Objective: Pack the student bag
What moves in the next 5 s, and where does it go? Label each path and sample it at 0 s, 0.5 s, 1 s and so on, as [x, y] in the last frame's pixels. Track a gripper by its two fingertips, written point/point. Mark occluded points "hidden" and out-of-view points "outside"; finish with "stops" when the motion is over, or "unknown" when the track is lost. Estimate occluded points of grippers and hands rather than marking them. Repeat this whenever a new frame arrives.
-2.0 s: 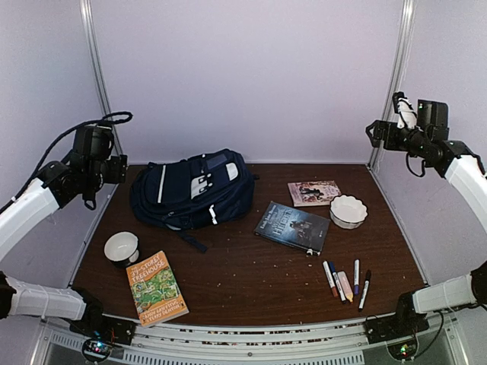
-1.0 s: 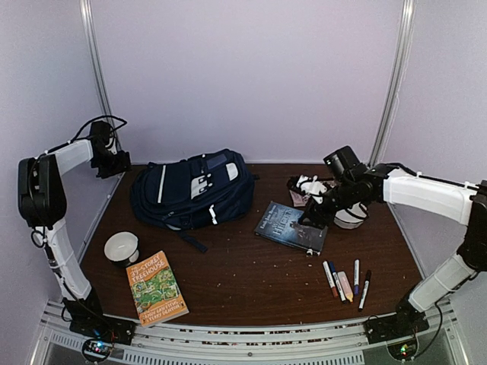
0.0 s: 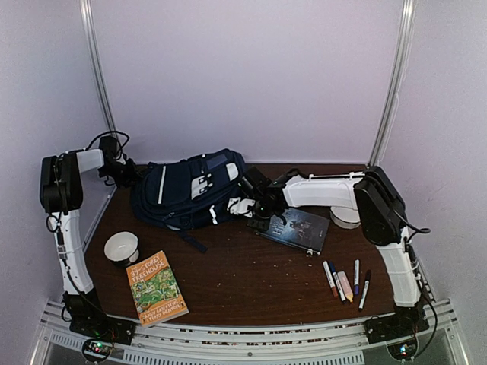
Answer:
navy backpack: [192, 189] [205, 192] [226, 201] [238, 213] [238, 217] [237, 217] [233, 217] [230, 217] [229, 221] stops
dark blue book: [293, 227] [308, 230] [317, 233] stops
robot's left gripper: [141, 182]/[145, 178] [149, 186]/[149, 186] [176, 208]/[176, 208] [197, 246]/[202, 246] [169, 204]/[191, 205] [170, 193]/[192, 186] [176, 220]/[194, 212] [184, 239]/[203, 234] [179, 238]/[201, 236] [152, 193]/[175, 197] [157, 177]/[179, 180]
robot's right gripper: [255, 219]/[255, 217] [270, 231]/[271, 230] [297, 255]/[297, 253] [313, 241]/[314, 238] [299, 201]/[311, 190] [287, 206]/[304, 203] [273, 204]/[290, 203] [262, 193]/[278, 193] [260, 191]/[275, 189] [288, 154]/[304, 147] [319, 186]/[328, 176]

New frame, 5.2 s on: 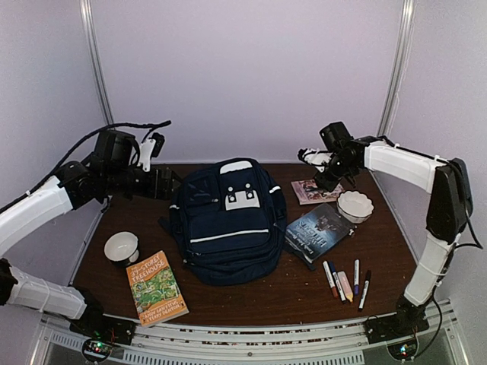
robot's left gripper: [163, 181]/[185, 184] [174, 190]/[196, 193] [179, 194]/[200, 197] [181, 197]/[202, 201] [184, 197]/[204, 200] [184, 197]/[205, 200] [184, 197]/[205, 200] [184, 197]/[205, 200] [185, 198]/[205, 201] [186, 202]/[207, 205] [186, 201]/[207, 204]
robot's right gripper: [318, 185]/[324, 177] [305, 201]/[308, 191] [304, 204]/[305, 195] [303, 196]/[304, 189] [302, 204]/[303, 197] [305, 198]/[305, 193] [306, 195]/[306, 194] [306, 190]/[308, 182] [302, 197]/[305, 187] [302, 198]/[305, 188] [305, 193]/[305, 193]

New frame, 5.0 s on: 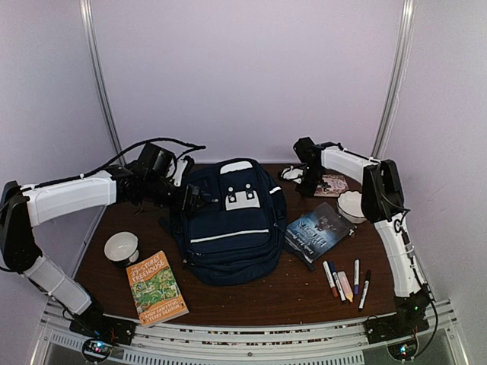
pink paperback book: [324, 186] [324, 186] [324, 186] [324, 186] [321, 186] [304, 188] [296, 189] [296, 189] [296, 190] stops
robot's left gripper: [187, 201]/[207, 204] [187, 201]/[208, 204] [187, 200]/[207, 203] [186, 203]/[206, 206] [186, 204]/[207, 207] [185, 205]/[206, 208] [189, 203]/[209, 206] [194, 206]/[214, 210] stops
robot's right gripper: [305, 194]/[305, 193] [305, 173]/[307, 168] [331, 165]/[336, 158] [348, 177]/[352, 170] [347, 182]/[348, 174] [327, 184]/[327, 177] [322, 192]/[322, 185] [320, 162]/[324, 155] [311, 178]/[312, 170] [309, 192]/[308, 186] [311, 198]/[314, 190]

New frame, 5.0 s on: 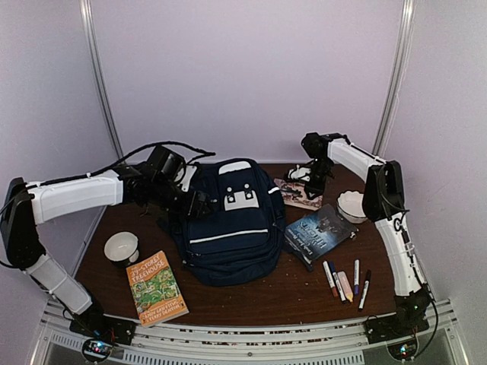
pink paperback book: [298, 194] [298, 194] [298, 194] [297, 194] [297, 192] [296, 189] [296, 189] [294, 185] stops
robot's right gripper: [311, 198]/[313, 191] [300, 197]/[306, 188] [301, 197]/[304, 187] [302, 207]/[304, 198] [304, 202]/[304, 199] [302, 191]/[302, 190] [303, 198]/[304, 188] [305, 198]/[306, 194] [311, 199]/[311, 198] [312, 169]/[329, 163] [309, 182]/[326, 188]

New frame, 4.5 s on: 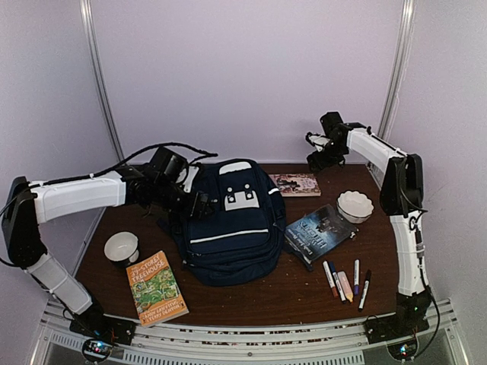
pink paperback book: [294, 185] [294, 185] [291, 185] [286, 184] [281, 182] [282, 181] [291, 189] [300, 210] [304, 220] stops
robot's left gripper: [195, 208]/[215, 213] [200, 208]/[220, 212] [199, 211]/[219, 215] [199, 208]/[220, 211] [198, 211]/[219, 214] [196, 215]/[218, 218] [198, 215]/[219, 218] [203, 218]/[224, 222] [205, 218]/[227, 224] [201, 224]/[222, 230] [200, 226]/[221, 232]
robot's right gripper: [311, 170]/[327, 162] [309, 179]/[327, 183] [309, 185]/[322, 195] [308, 187]/[313, 194] [306, 188]/[306, 189] [306, 181]/[306, 181] [314, 173]/[315, 174] [301, 215]/[306, 223] [306, 175]/[316, 178] [305, 197]/[317, 196] [305, 205]/[317, 205]

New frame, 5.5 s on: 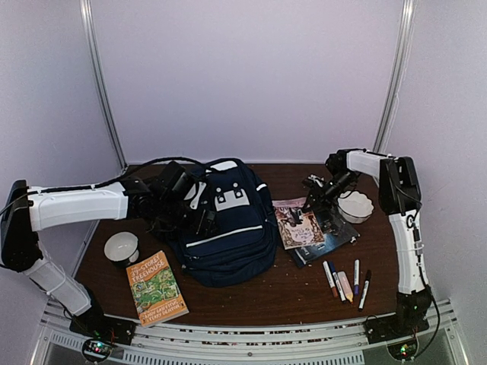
pink paperback book: [298, 223] [309, 197] [305, 197] [291, 234] [284, 236] [283, 237] [257, 223] [227, 207] [160, 194] [158, 202] [160, 207]
robot's left gripper: [197, 224]/[219, 230] [203, 216]/[226, 220] [226, 184]/[246, 185] [235, 183]/[248, 203] [250, 215]/[254, 233] [249, 232]/[250, 238] [245, 238]/[246, 239] [197, 216]/[198, 216] [143, 208]/[144, 208] [139, 220]/[140, 220] [146, 220]/[147, 220]
robot's right gripper: [304, 212]/[308, 214] [320, 180]/[320, 181] [317, 176]/[317, 175] [299, 221]/[299, 220] [290, 217]/[289, 216] [289, 218]/[288, 217] [285, 218]/[284, 216] [287, 212]/[286, 205] [259, 239]/[259, 226] [246, 195]/[256, 183] [241, 192]/[255, 190]

